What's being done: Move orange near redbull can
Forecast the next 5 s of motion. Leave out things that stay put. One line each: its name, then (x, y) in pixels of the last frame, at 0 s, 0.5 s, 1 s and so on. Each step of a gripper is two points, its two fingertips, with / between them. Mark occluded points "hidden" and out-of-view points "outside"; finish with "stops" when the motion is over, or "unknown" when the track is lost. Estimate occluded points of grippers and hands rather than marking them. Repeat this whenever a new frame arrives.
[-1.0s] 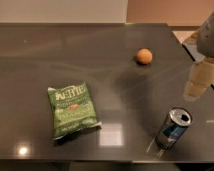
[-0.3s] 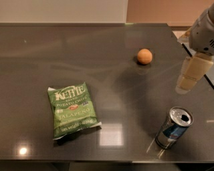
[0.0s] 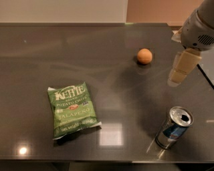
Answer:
orange: (144, 56) (144, 56) (144, 56) (144, 56) (144, 56) (144, 56) (144, 56) (144, 57) (143, 58) (146, 57) (152, 58)
robot gripper: (173, 84)/(173, 39) (164, 75)/(168, 36) (158, 68)/(164, 36) (154, 67)/(160, 37) (150, 66)/(156, 39) (146, 67)/(154, 41) (141, 67)/(153, 43) (139, 65)/(149, 47) (138, 62)/(143, 53) (141, 62)/(145, 52) (148, 64)/(151, 52)

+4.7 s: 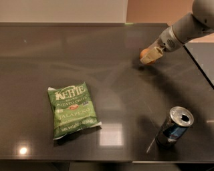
orange: (148, 56) (155, 59) (161, 65) (168, 75) (174, 87) (178, 96) (178, 102) (177, 107) (177, 109) (177, 111) (177, 111)
robot gripper: (143, 61)/(146, 51) (151, 65)/(153, 53) (158, 72)/(159, 57) (166, 83)/(164, 66) (174, 97)/(168, 77) (181, 107)/(170, 86) (185, 113)/(169, 92) (188, 117)/(167, 96) (188, 120)/(165, 99) (188, 123)/(165, 101) (188, 123)/(165, 101)

